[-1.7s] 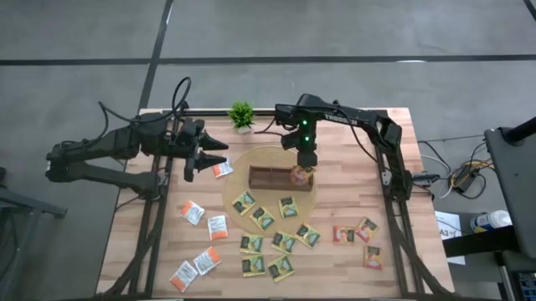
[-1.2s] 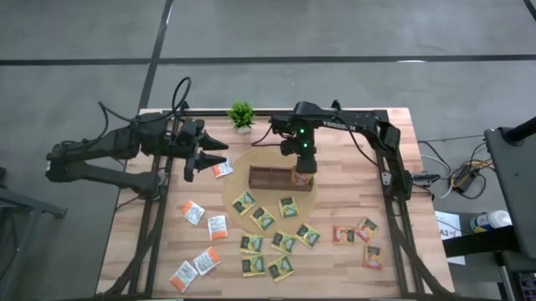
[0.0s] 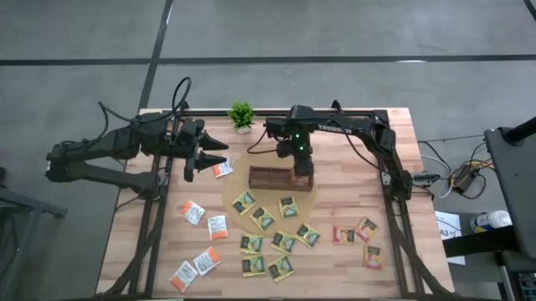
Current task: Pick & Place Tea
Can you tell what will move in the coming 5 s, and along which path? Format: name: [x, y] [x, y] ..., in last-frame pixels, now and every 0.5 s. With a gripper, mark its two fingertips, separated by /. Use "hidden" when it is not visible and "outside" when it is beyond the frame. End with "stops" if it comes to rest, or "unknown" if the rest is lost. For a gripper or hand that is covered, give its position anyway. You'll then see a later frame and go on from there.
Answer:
orange tea packet: [300, 176] [294, 170] [290, 164] [293, 157] [289, 161] [288, 161] [287, 160] [289, 159] [294, 153] [299, 147] [302, 142]
robot's left gripper: [228, 147]/[227, 159] [228, 147]/[227, 159] [234, 146]/[234, 157] [254, 144]/[255, 155] [271, 149]/[273, 160] [278, 154]/[280, 164] [280, 154]/[282, 162] [282, 159]/[282, 159] [280, 159]/[280, 159] [290, 154]/[290, 154] [293, 142]/[293, 142]
robot's right gripper: [303, 166]/[303, 166] [297, 164]/[297, 164] [298, 159]/[298, 159] [303, 154]/[303, 153] [300, 157]/[300, 157] [298, 156]/[298, 156] [297, 156]/[297, 156] [297, 157]/[297, 157] [303, 155]/[303, 152] [313, 142]/[311, 130] [310, 140]/[309, 129]

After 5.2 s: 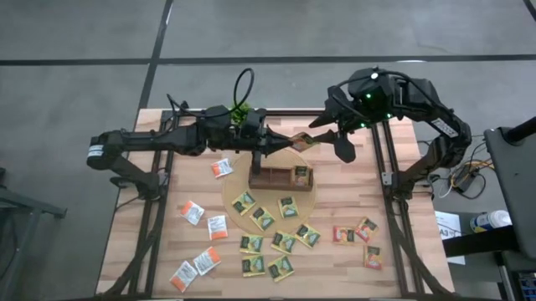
orange tea packet: [302, 141] [303, 138] [303, 134] [302, 134] [301, 136] [307, 146] [305, 164] [303, 170] [301, 173] stops
robot's left gripper: [293, 140]/[293, 141] [293, 139]/[293, 139] [293, 134]/[293, 134] [293, 135]/[293, 135] [293, 135]/[293, 136] [290, 132]/[291, 142] [276, 136]/[277, 147] [271, 138]/[272, 149] stops
robot's right gripper: [311, 140]/[309, 128] [320, 138]/[318, 125] [316, 140]/[315, 128] [312, 139]/[312, 132] [312, 138]/[312, 138] [319, 145]/[319, 145] [315, 161]/[315, 161] [310, 168]/[310, 168] stops

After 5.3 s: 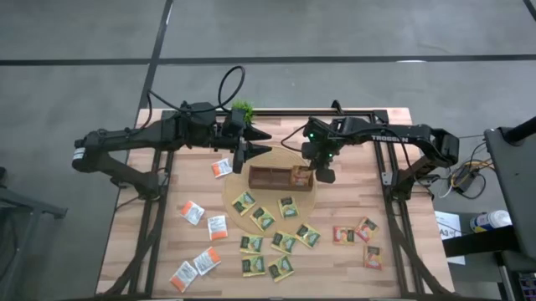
robot's left gripper: [271, 137]/[272, 148] [271, 137]/[272, 147] [271, 135]/[272, 146] [271, 135]/[272, 146] [271, 135]/[272, 146] [271, 136]/[272, 146] [271, 135]/[272, 146] [271, 136]/[272, 146] [271, 136]/[272, 146] [269, 145]/[270, 156] [269, 153]/[269, 165]
robot's right gripper: [309, 170]/[309, 170] [309, 170]/[309, 170] [309, 165]/[309, 165] [308, 168]/[308, 168] [310, 171]/[310, 171] [309, 171]/[309, 171] [308, 173]/[308, 168] [316, 176]/[316, 171] [333, 205]/[333, 200] [343, 226]/[345, 222] [347, 238]/[351, 236]

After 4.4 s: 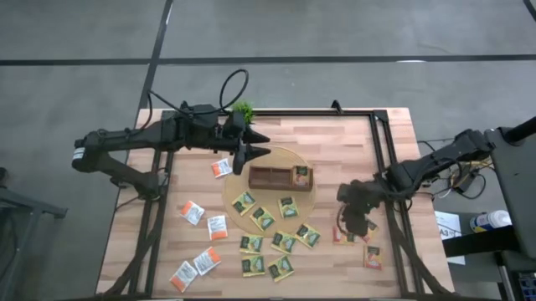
orange tea packet: [344, 235] hidden hidden hidden hidden hidden hidden [328, 213] hidden [306, 174] hidden
robot's left gripper: [270, 141]/[271, 152] [269, 152]/[269, 164] [268, 158]/[268, 169] [268, 158]/[268, 168] [268, 158]/[268, 168] [268, 158]/[268, 168] [268, 157]/[268, 168] [264, 149]/[263, 160] [258, 143]/[257, 154] stops
robot's right gripper: [341, 221]/[342, 216] [347, 238]/[351, 236] [347, 241]/[354, 239] [346, 235]/[359, 233] [344, 237]/[356, 236] [343, 239]/[350, 238] [346, 231]/[346, 231] [330, 212]/[330, 212] [315, 178]/[315, 178] [310, 163]/[310, 163] [304, 164]/[304, 164]

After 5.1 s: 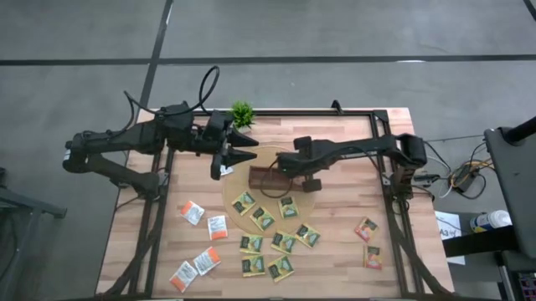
robot's right gripper: [303, 165]/[303, 165] [303, 167]/[303, 167] [304, 169]/[303, 167] [305, 171]/[305, 165] [303, 181]/[303, 181] [301, 182]/[301, 182] [303, 184]/[303, 184] [302, 183]/[302, 183] [300, 183]/[300, 183] [296, 180]/[296, 180] [295, 184]/[295, 184]

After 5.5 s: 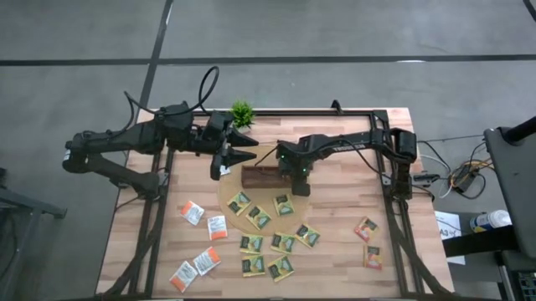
robot's right gripper: [294, 185]/[294, 184] [295, 175]/[295, 175] [295, 179]/[295, 179] [294, 176]/[294, 176] [302, 169]/[302, 169] [320, 182]/[320, 182] [337, 208]/[337, 207] [356, 223]/[358, 215] [368, 231]/[371, 221] [375, 235]/[377, 224] [380, 228]/[382, 217]

